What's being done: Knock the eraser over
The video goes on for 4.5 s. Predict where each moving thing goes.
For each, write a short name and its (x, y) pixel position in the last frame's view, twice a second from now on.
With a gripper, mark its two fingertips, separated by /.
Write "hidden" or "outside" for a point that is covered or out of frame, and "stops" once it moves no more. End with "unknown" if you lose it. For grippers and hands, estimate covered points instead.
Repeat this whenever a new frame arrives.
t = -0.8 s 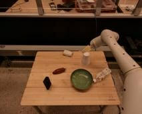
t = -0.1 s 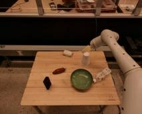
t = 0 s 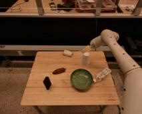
robot's right gripper: (82, 52)/(89, 44) (82, 52)/(89, 44) (82, 52)/(89, 44) (80, 56)/(86, 47) (78, 73)/(79, 64) (72, 85)/(71, 78) (66, 90)/(64, 83) (52, 95)/(49, 90) (49, 92)/(47, 87) (46, 91)/(44, 86)

